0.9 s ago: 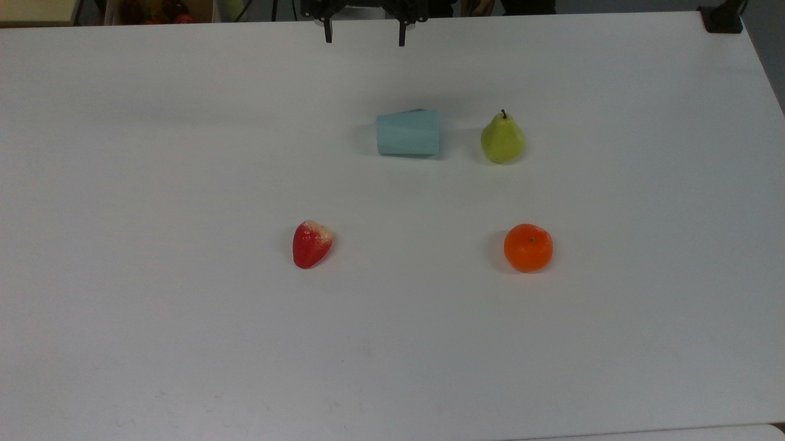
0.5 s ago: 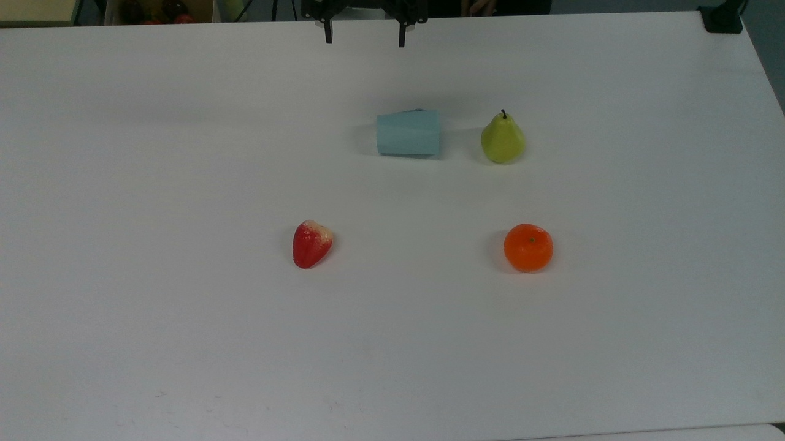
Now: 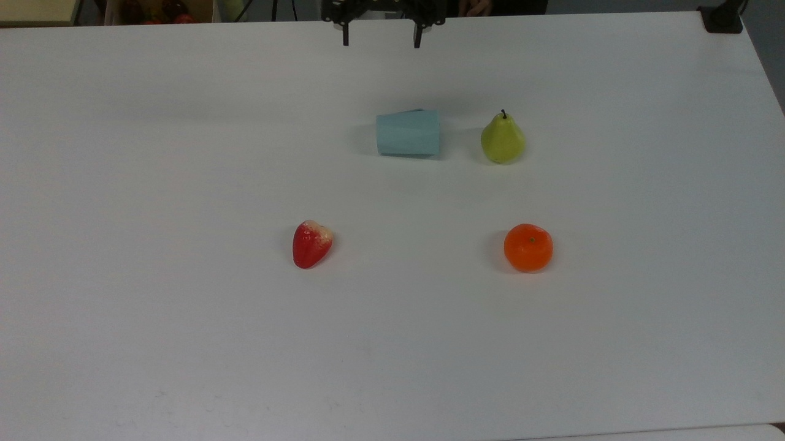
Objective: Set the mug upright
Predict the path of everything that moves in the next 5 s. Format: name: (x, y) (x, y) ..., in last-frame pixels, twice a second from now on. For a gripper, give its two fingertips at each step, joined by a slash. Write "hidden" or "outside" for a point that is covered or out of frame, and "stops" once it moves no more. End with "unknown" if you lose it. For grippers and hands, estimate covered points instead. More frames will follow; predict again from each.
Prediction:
teal faceted mug: (408, 132) (408, 132) (408, 132) (408, 132) (408, 132) (411, 130) (399, 125) (423, 124) (428, 144) (420, 146) (418, 146)
gripper: (350, 43)/(413, 44) (384, 52)/(438, 62) (401, 80)/(444, 98) (410, 102)/(446, 124) (406, 118)/(426, 132) (400, 117)/(405, 121) (384, 112)/(387, 115) (402, 114)/(407, 114) (406, 149)/(411, 147) (392, 155)/(404, 151) (376, 147)/(412, 137)

